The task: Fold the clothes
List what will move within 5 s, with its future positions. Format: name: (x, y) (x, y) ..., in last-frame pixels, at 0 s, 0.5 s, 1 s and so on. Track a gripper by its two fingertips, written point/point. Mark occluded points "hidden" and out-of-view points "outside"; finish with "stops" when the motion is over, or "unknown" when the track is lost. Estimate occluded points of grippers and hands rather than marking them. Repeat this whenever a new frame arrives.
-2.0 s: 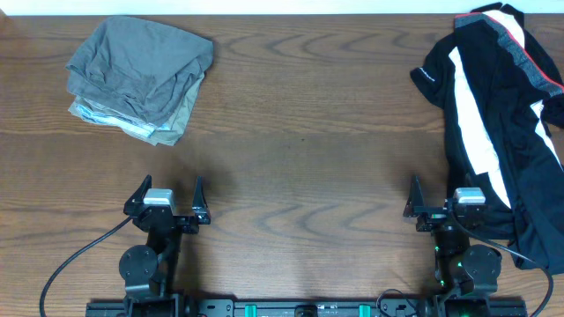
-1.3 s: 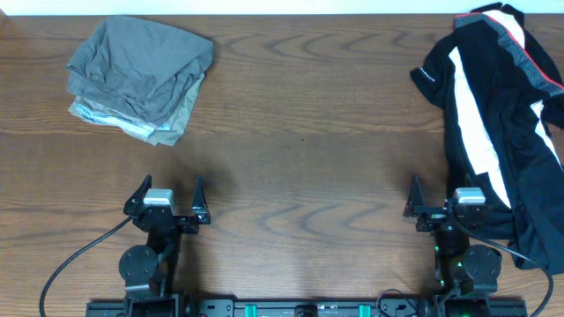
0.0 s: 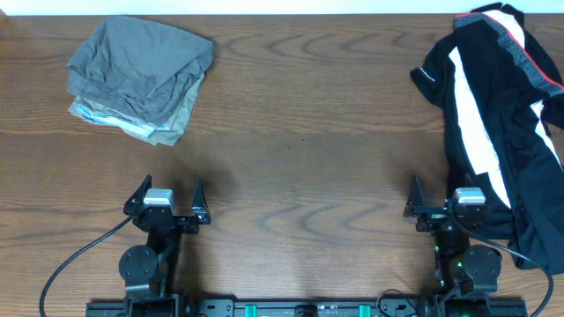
robot's left gripper: (153, 180)/(202, 184) (153, 180)/(202, 184) (168, 180)/(214, 189) (165, 137)/(212, 146) (183, 119)/(223, 121) (196, 118)/(233, 122) (211, 124)/(246, 128) (219, 120)/(254, 126) (240, 132)/(274, 140) (243, 134)/(280, 145) (243, 134)/(279, 145)
robot's right gripper: (416, 177)/(464, 175) (416, 176)/(465, 175) (416, 174)/(466, 172) (427, 138)/(481, 135) (397, 100)/(441, 95) (456, 73)/(492, 84) (525, 64)/outside (510, 64)/(549, 83) (487, 24)/(534, 31) (480, 38)/(521, 44) (490, 57)/(524, 65)

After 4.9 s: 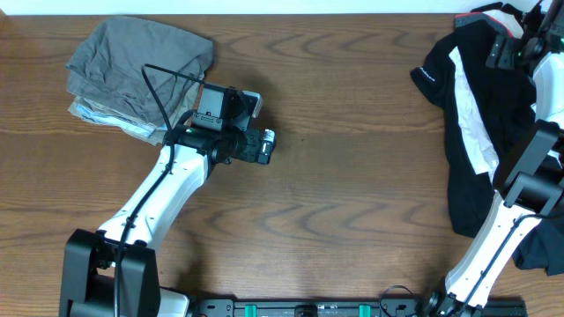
black leggings with red-trimmed waistband: (515, 132) (515, 132) (514, 132) (492, 117) (412, 134) (366, 140) (340, 141) (341, 142) (343, 142) (344, 143) (334, 141)
robot's left gripper: (243, 134)/(279, 145) (242, 137)/(279, 148) (242, 137)/(279, 148) (234, 128)/(272, 137) (184, 127)/(226, 125) (161, 148)/(202, 138) (167, 146)/(207, 137) (206, 145)/(241, 144) (202, 119)/(237, 123) (215, 119)/(226, 120) (208, 99)/(209, 99)
robot's right gripper: (493, 52)/(529, 61) (489, 65)/(505, 70) (491, 65)/(495, 66) (488, 18)/(490, 18) (346, 51)/(348, 50) (280, 71)/(282, 69) (261, 88)/(287, 76) (313, 83)/(341, 78) (316, 85)/(344, 78) (318, 85)/(346, 77) (325, 91)/(348, 84)

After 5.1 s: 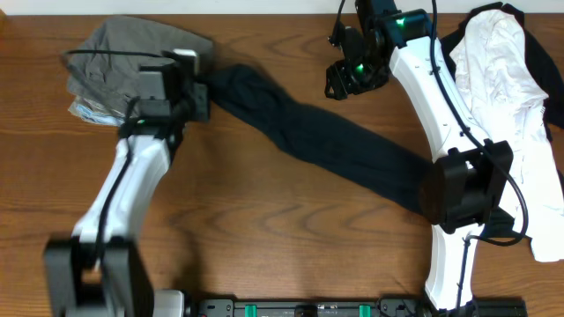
black leggings with red-trimmed waistband: (331, 140) (282, 147) (282, 147) (282, 148) (286, 127) (284, 105) (279, 98) (274, 95) (266, 94) (275, 128) (259, 119)
robot's left gripper: (199, 88)/(200, 88) (178, 67)/(180, 67) (179, 69)/(180, 70) (179, 73)/(180, 73) (179, 74)/(181, 74) (177, 74)/(178, 74) (165, 74)/(166, 74) (160, 72)/(162, 72) (123, 72)/(125, 72) (125, 103)/(126, 103) (143, 76)/(145, 76)
robot's right gripper: (328, 94)/(349, 87) (334, 124)/(360, 115) (333, 143)/(359, 134) (337, 149)/(350, 145) (350, 127)/(350, 127) (388, 28)/(388, 28) (420, 3)/(420, 3) outside outside outside outside

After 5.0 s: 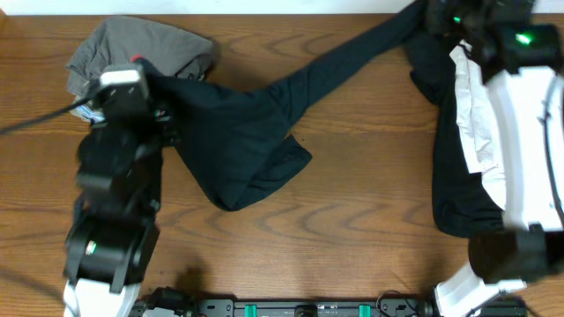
black leggings with red-trimmed waistband: (259, 119) (255, 117) (251, 116) (251, 116) (251, 116) (251, 118) (267, 113) (287, 107) (302, 107) (311, 114) (312, 121)
robot's left gripper: (143, 76)/(145, 76) (177, 70)/(178, 70) (173, 69)/(174, 69) (174, 70)/(175, 70) (174, 70)/(175, 70) (174, 72)/(175, 72) (174, 75)/(176, 75) (171, 75)/(173, 75) (172, 97)/(173, 97) (187, 121)/(199, 122) (198, 159)/(206, 159)
robot's right gripper: outside outside (364, 55)/(398, 57) (303, 126)/(326, 118) (297, 165)/(319, 153) (299, 167)/(315, 157) (306, 167)/(306, 167) (362, 132)/(362, 132) (460, 122)/(460, 122) (478, 123)/(478, 123) (479, 124)/(479, 124)

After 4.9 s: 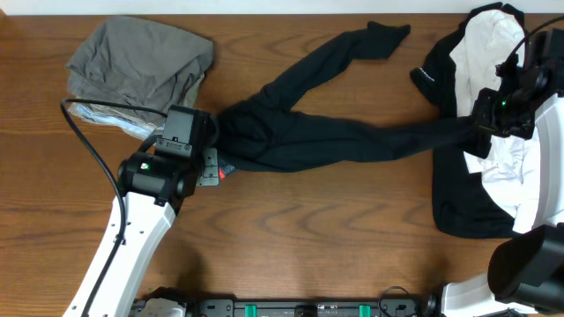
robot's left gripper: (198, 163)/(201, 163) (197, 147)/(219, 139) (202, 150)/(222, 135) (201, 153)/(221, 137) (193, 155)/(213, 142) (192, 153)/(209, 134) (199, 154)/(214, 130) (201, 148)/(215, 126) (200, 112)/(201, 111) (175, 67)/(175, 66) (189, 153)/(190, 153)
robot's right gripper: (479, 124)/(479, 124) (479, 123)/(479, 123) (479, 122)/(479, 122) (479, 122)/(479, 122) (480, 121)/(480, 121) (480, 121)/(480, 121) (479, 121)/(479, 121) (480, 121)/(480, 121) (480, 120)/(480, 120) (487, 111)/(487, 111) (479, 126)/(479, 126)

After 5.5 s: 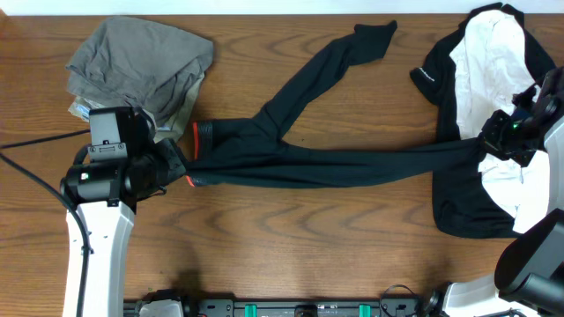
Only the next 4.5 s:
black T-shirt with white logo: (489, 126) (489, 126) (489, 126) (489, 126) (489, 126) (489, 126) (498, 127) (510, 128) stops
white garment: (509, 130) (509, 130) (509, 130) (509, 130) (509, 130) (510, 130) (521, 130) (536, 129) stops
robot's left gripper: (181, 161)/(182, 160) (182, 158)/(183, 157) (181, 157)/(182, 157) (181, 155)/(182, 155) (164, 158)/(197, 141) (164, 157)/(197, 140) (164, 156)/(197, 139) (163, 155)/(197, 138) stops
robot's right gripper: (479, 144)/(479, 144) (484, 147)/(484, 147) (478, 130)/(493, 145) (454, 135)/(469, 146) (449, 100)/(465, 106) (422, 104)/(439, 108) (467, 110)/(487, 117) (503, 107)/(523, 118) (482, 78)/(504, 87) (441, 91)/(461, 96)

